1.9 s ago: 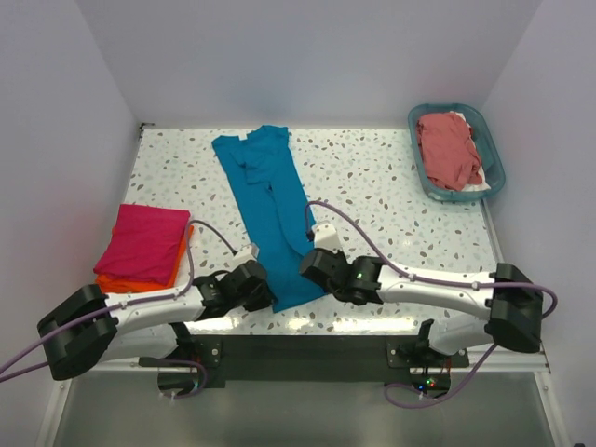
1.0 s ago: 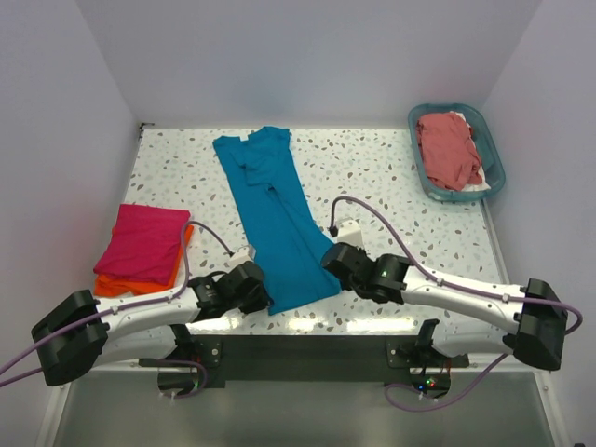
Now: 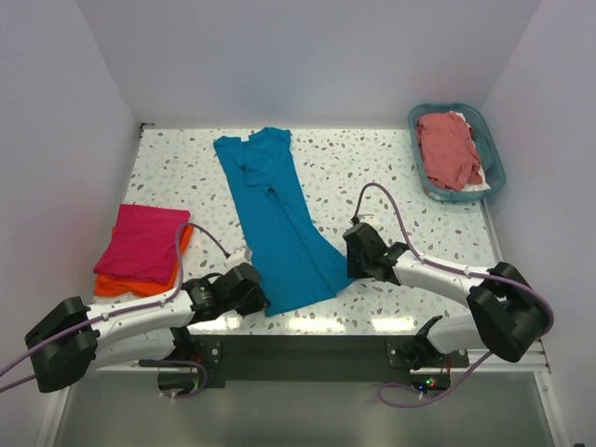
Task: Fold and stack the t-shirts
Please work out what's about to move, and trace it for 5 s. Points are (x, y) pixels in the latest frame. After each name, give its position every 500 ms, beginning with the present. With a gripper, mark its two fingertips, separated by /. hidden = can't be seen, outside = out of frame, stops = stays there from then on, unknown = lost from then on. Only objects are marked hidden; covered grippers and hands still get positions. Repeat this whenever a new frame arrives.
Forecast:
teal t-shirt: (279, 223) (278, 223) (278, 223) (273, 222) (268, 218) (272, 221) (272, 222) (271, 221) (269, 212) (268, 199) (267, 193)
robot's left gripper: (268, 303)/(268, 303) (266, 303)/(266, 303) (264, 305)/(264, 305) (263, 305)/(263, 305) (263, 305)/(264, 305) (254, 308)/(265, 305) (262, 312)/(268, 310) (260, 317)/(260, 317) (253, 282)/(253, 282) (249, 218)/(249, 218) (237, 203)/(246, 199)
robot's right gripper: (350, 270)/(359, 269) (354, 271)/(355, 271) (348, 268)/(348, 268) (327, 281)/(327, 281) (299, 297)/(310, 292) (324, 286)/(337, 284) (325, 297)/(333, 295) (325, 304)/(325, 304) (314, 265)/(314, 265) (295, 206)/(295, 206) (294, 180)/(298, 181)

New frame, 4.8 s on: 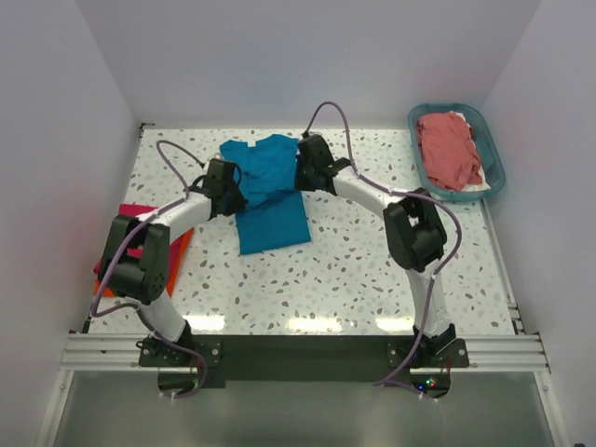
teal t-shirt: (267, 193) (267, 192) (267, 192) (266, 194) (265, 196) (268, 200) (280, 227) (284, 223) (284, 208) (283, 200) (283, 200)
robot's left gripper: (243, 205)/(243, 205) (229, 198)/(243, 189) (260, 240)/(260, 240) (252, 248)/(261, 244) (238, 255)/(251, 249) (249, 250)/(249, 250) (254, 287)/(254, 287) (253, 230)/(253, 230) (251, 181)/(252, 180) (228, 188)/(247, 177) (244, 206)/(266, 196)
robot's right gripper: (296, 186)/(296, 186) (295, 180)/(309, 181) (300, 233)/(307, 233) (305, 241)/(314, 241) (302, 243)/(313, 243) (308, 246)/(308, 246) (319, 292)/(319, 292) (322, 221)/(322, 221) (309, 163)/(311, 163) (315, 171)/(332, 174) (308, 196)/(322, 196)

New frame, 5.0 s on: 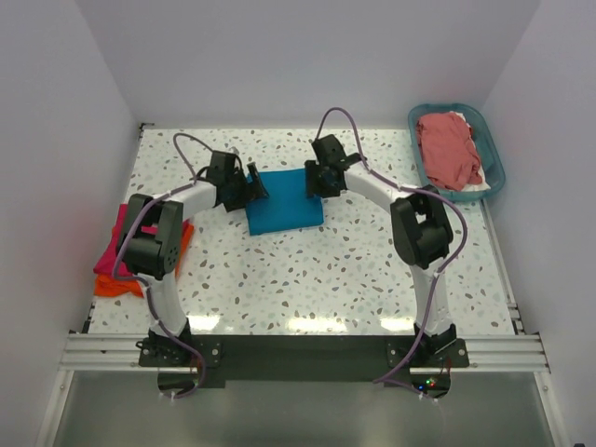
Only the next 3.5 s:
teal t-shirt: (283, 200) (287, 200) (234, 184) (184, 188) (163, 191) (154, 200) (152, 224) (150, 239)
robot's left gripper: (245, 205)/(267, 196) (266, 201)/(266, 201) (215, 173)/(215, 173) (162, 174)/(162, 174) (137, 172)/(137, 171) (130, 180)/(130, 180) (115, 252)/(129, 223) (120, 230)/(139, 200)
robot's right gripper: (309, 196)/(323, 195) (317, 189)/(331, 189) (322, 186)/(338, 186) (313, 194)/(329, 193) (309, 194)/(324, 193) (308, 195)/(322, 194) (301, 209)/(315, 207) (301, 214)/(316, 211)

